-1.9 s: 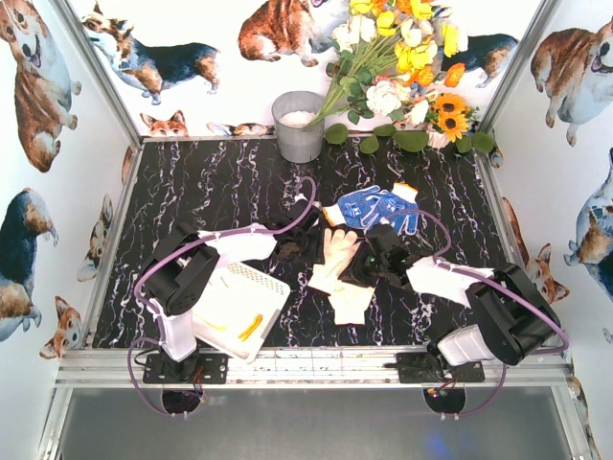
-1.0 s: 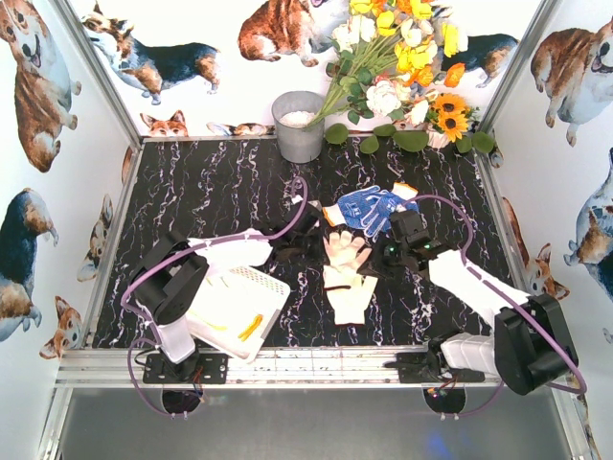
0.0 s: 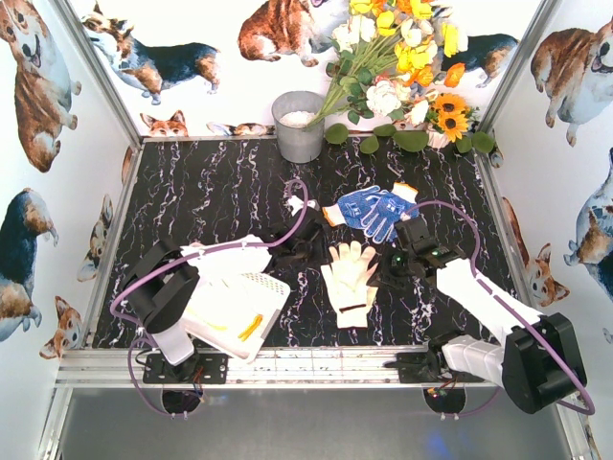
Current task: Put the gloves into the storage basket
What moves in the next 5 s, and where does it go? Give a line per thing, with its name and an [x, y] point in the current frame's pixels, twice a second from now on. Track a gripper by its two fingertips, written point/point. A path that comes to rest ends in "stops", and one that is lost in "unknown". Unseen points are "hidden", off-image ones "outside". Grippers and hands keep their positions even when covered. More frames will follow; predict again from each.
cream glove with dark cuff trim: [350, 275] [350, 275] [351, 275] [351, 275] [349, 282] [349, 288] [350, 291] stops
robot's left gripper: [326, 260]/[332, 259] [332, 269]/[338, 268] [337, 283]/[342, 283] [341, 279]/[341, 279] [341, 287]/[341, 287] [337, 293]/[337, 293] [338, 301]/[338, 301] [333, 306]/[337, 306] [328, 301]/[341, 301] stops
robot's right gripper: [368, 285]/[368, 285] [369, 285]/[369, 285] [369, 286]/[369, 286] [368, 286]/[368, 286] [365, 288]/[365, 288] [366, 295]/[366, 295] [367, 302]/[367, 302] [365, 300]/[372, 303] [363, 306]/[376, 312] [364, 325]/[371, 328] [362, 325]/[369, 329]

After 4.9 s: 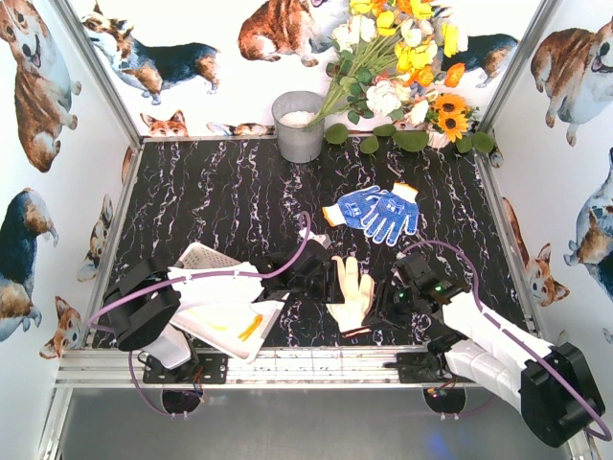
cream glove with dark cuff trim: [350, 294] [350, 294] [349, 298] [349, 304] [349, 307] [349, 310] [349, 311] [349, 311] [349, 309] [348, 295] [342, 283]
cream glove with dark cuff trim: [350, 300] [350, 300] [349, 304] [349, 310] [349, 313] [349, 315] [349, 316] [349, 315] [349, 313] [348, 299] [342, 287]
robot's left gripper: [332, 301]/[344, 301] [327, 296]/[339, 297] [329, 290]/[341, 291] [331, 293]/[342, 294] [336, 293]/[345, 294] [335, 300]/[343, 301] [333, 297]/[344, 299] [344, 304]/[349, 305] [337, 317]/[340, 318] [334, 294]/[338, 295] [332, 284]/[339, 285]
robot's right gripper: [362, 326]/[369, 329] [364, 327]/[365, 327] [365, 329]/[365, 329] [365, 334]/[365, 334] [366, 337]/[366, 337] [369, 344]/[369, 344] [366, 333]/[378, 337] [364, 320]/[379, 327] [367, 324]/[370, 326] [361, 311]/[361, 311] [351, 297]/[358, 302]

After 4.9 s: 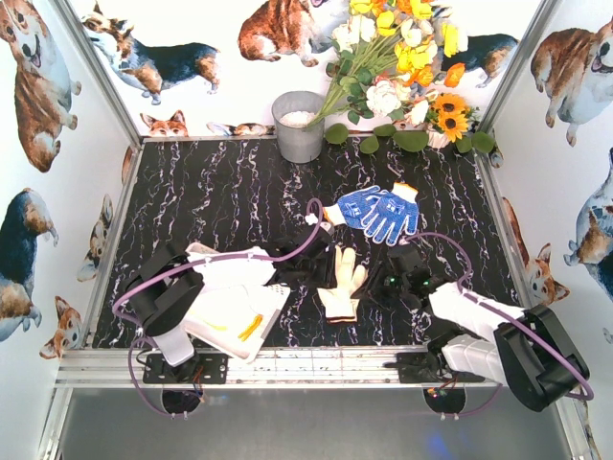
robot's left gripper: [329, 284]/[337, 285] [334, 297]/[337, 297] [335, 297]/[338, 297] [325, 291]/[337, 290] [325, 302]/[338, 299] [339, 298]/[342, 297] [339, 299]/[339, 299] [334, 292]/[338, 291] [323, 301]/[344, 295] [334, 293]/[353, 283] [339, 290]/[357, 280]

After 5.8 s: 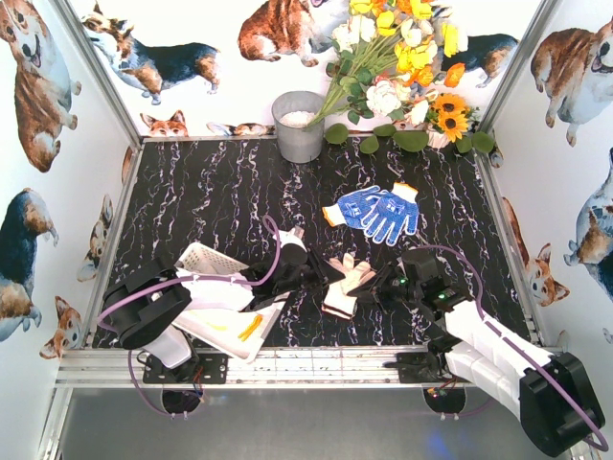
cream glove with dark cuff trim: [345, 284] [338, 277] [307, 271] [270, 273] [245, 275] [226, 278] [217, 284] [218, 289] [222, 295] [226, 301] [225, 302]
cream glove with dark cuff trim: [345, 287] [338, 281] [307, 275] [271, 277] [245, 280] [227, 283] [218, 289] [219, 292] [223, 298] [227, 304] [226, 305]
robot's left gripper: [343, 277]/[344, 276] [333, 272]/[333, 272] [302, 265]/[302, 265] [264, 265]/[264, 265] [239, 270]/[239, 270] [215, 282]/[215, 282] [206, 291]/[206, 291] [208, 299]/[208, 299] [213, 311]/[217, 308] [197, 302]/[211, 293] [196, 296]/[208, 288]
robot's right gripper: [348, 296]/[349, 298] [345, 285]/[346, 287] [314, 275]/[316, 276] [276, 276]/[278, 277] [252, 277]/[255, 277] [235, 286]/[238, 286] [227, 292]/[229, 292] [230, 296]/[232, 296] [238, 304]/[240, 303] [242, 307]/[244, 307] [232, 307]/[235, 307]

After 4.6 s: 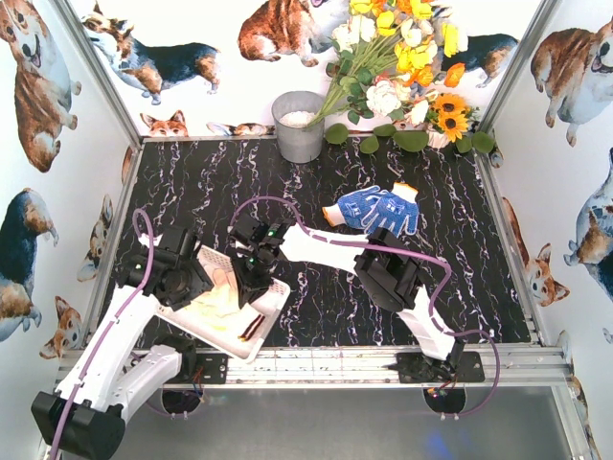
blue and white dotted glove: [394, 214] [394, 214] [394, 214] [394, 214] [394, 214] [394, 214] [394, 214] [394, 214] [394, 214] [394, 215] [391, 229]
robot's left gripper: [196, 299]/[209, 290] [198, 297]/[209, 289] [208, 299]/[215, 295] [213, 300]/[216, 297] [216, 306]/[218, 305] [215, 306]/[220, 301] [184, 231]/[216, 218] [168, 208]/[205, 200] [167, 221]/[203, 215] stops
robot's right gripper: [241, 308]/[243, 307] [232, 307]/[235, 307] [231, 306]/[241, 304] [239, 303]/[244, 302] [243, 318]/[245, 317] [239, 314]/[248, 311] [315, 244]/[330, 242] [369, 230]/[382, 232] [363, 218]/[376, 219] [368, 219]/[371, 219] [384, 228]/[384, 228]

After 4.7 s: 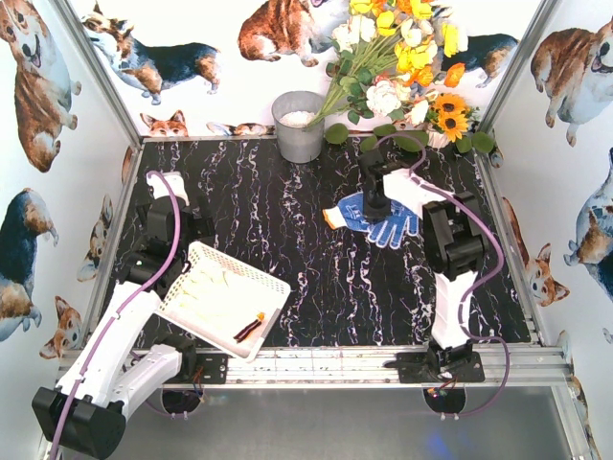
blue and white dotted glove: [394, 218] [388, 238] [360, 294] [351, 295] [348, 293] [348, 289] [356, 293] [351, 292] stops
robot's left gripper: [169, 219]/[206, 214] [182, 217]/[217, 216] [280, 228]/[301, 253] [317, 253]/[327, 282] [336, 264]/[343, 289] [344, 301]/[344, 301] [355, 299]/[355, 299] [330, 284]/[350, 286] [325, 261]/[341, 265] [341, 293]/[348, 295] [324, 297]/[336, 300]
robot's right gripper: [373, 225]/[373, 225] [392, 240]/[392, 240] [365, 283]/[365, 283] [348, 279]/[348, 279] [347, 276]/[347, 276] [356, 269]/[356, 269] [364, 256]/[379, 261] [379, 262]/[397, 268] [372, 295]/[377, 297] [361, 296]/[363, 297] [360, 285]/[367, 289]

